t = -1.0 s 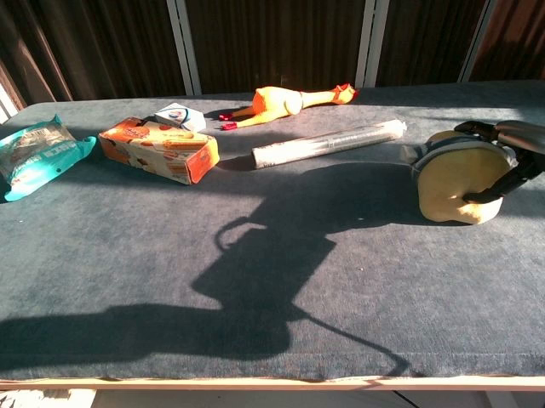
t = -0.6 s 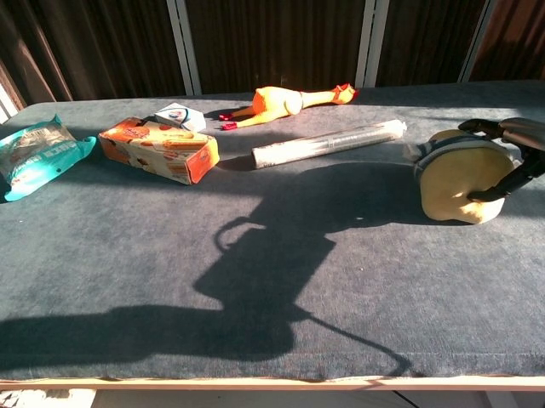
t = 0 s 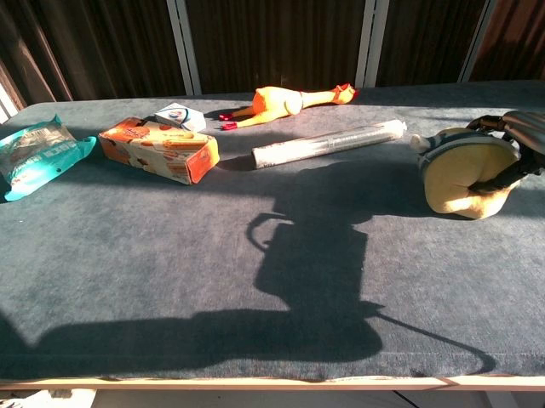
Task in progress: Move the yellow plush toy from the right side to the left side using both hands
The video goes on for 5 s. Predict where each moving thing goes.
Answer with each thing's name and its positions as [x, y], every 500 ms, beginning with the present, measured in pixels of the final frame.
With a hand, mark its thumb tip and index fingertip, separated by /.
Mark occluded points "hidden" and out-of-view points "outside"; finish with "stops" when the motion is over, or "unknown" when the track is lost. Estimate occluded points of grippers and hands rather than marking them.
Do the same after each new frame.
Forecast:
yellow plush toy: [468, 173] [377, 164] [290, 216] [278, 239] [275, 237] [275, 237] [275, 237] [286, 230] [282, 232] [268, 232] [183, 200]
right robot hand: [469, 188]/[466, 128] [390, 186]/[371, 110] [307, 232]/[279, 159] [319, 254]/[282, 170] [350, 248]/[299, 147] outside outside outside outside outside outside
left robot hand: outside outside outside outside outside [0, 234]/[46, 155] [159, 278]/[226, 197] [226, 280]/[279, 196] [248, 272]/[290, 188] [236, 269]/[268, 188] [148, 227]/[172, 154]

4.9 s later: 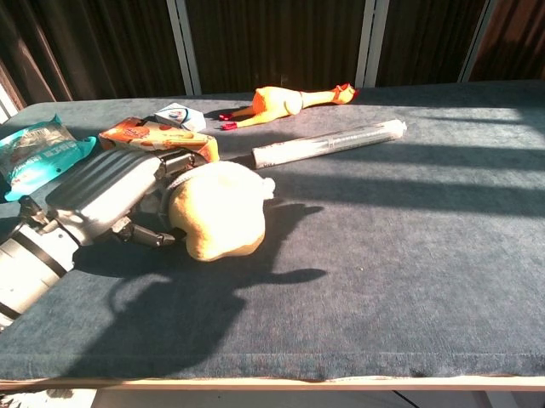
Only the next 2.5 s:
yellow plush toy: [215, 210] [51, 161] [2, 168] [14, 216] [26, 236] [17, 250]
left robot hand: [183, 235]/[206, 164] [10, 196]/[36, 115] outside outside outside outside

